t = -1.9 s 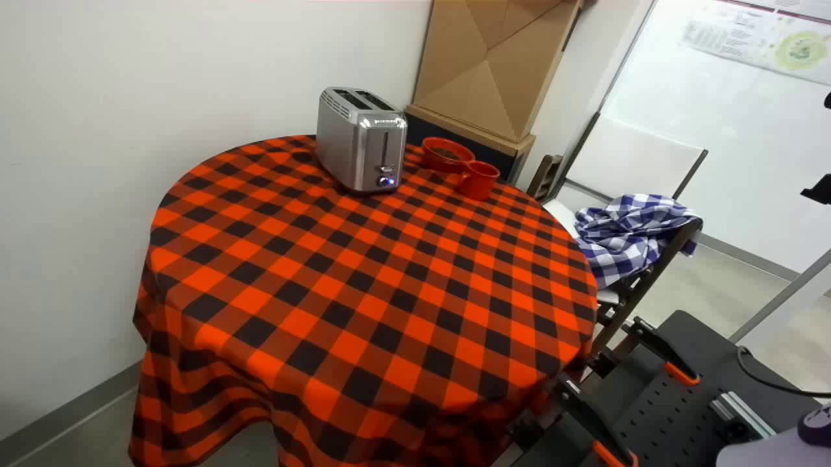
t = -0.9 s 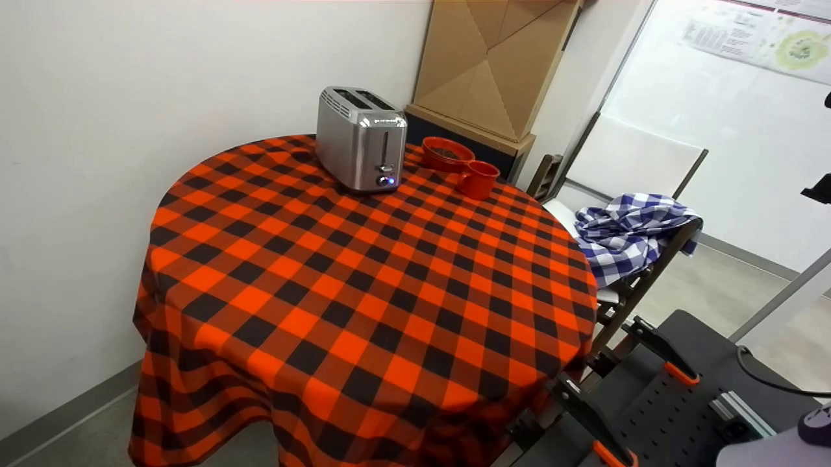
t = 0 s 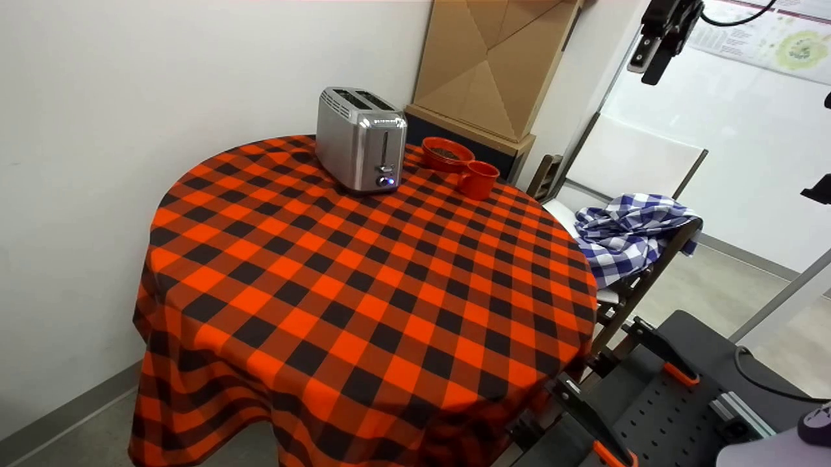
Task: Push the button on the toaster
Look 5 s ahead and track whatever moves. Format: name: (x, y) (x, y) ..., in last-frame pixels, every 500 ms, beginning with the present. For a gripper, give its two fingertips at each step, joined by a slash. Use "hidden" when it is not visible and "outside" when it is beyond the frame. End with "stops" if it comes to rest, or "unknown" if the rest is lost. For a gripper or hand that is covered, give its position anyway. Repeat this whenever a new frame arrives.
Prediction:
gripper: (648, 84)/(635, 75) (601, 106)/(589, 117) (559, 118)/(545, 135) (524, 139)/(504, 152) (491, 155)/(472, 166) (471, 160)/(451, 170) (468, 159)/(447, 169) (478, 164)/(457, 177) (461, 153)/(438, 166) (448, 163)/(425, 176) (444, 170)/(422, 183)

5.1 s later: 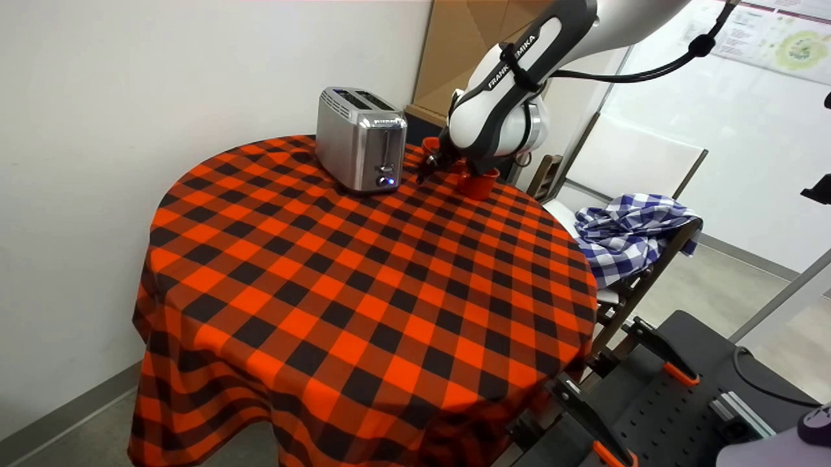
gripper: (442, 170)/(419, 183) (427, 169)/(404, 181) (421, 171)/(398, 182) (417, 172)/(394, 183) (416, 170)/(393, 180) (415, 172)/(391, 180) (416, 174)/(391, 180) (416, 173)/(391, 180) (419, 175)/(395, 182) (417, 173)/(394, 180) (405, 162)/(381, 163)

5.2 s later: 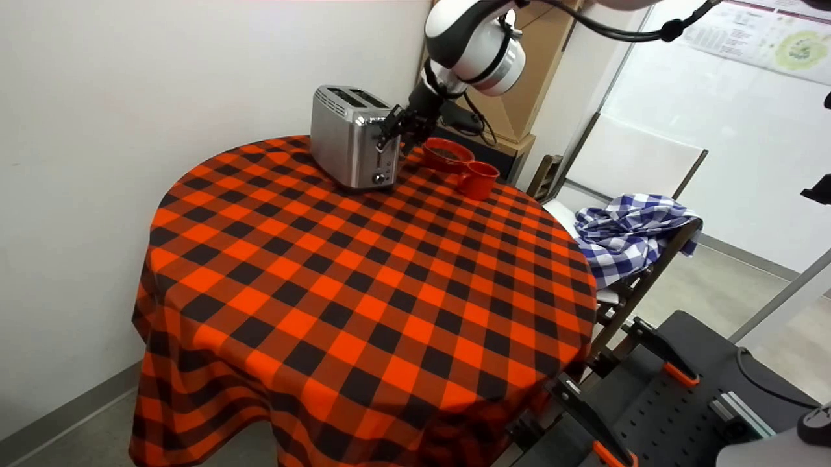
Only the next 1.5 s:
gripper: (404, 153)/(381, 151) (409, 134)/(389, 125) (435, 120)/(419, 118) (476, 93)/(461, 101)

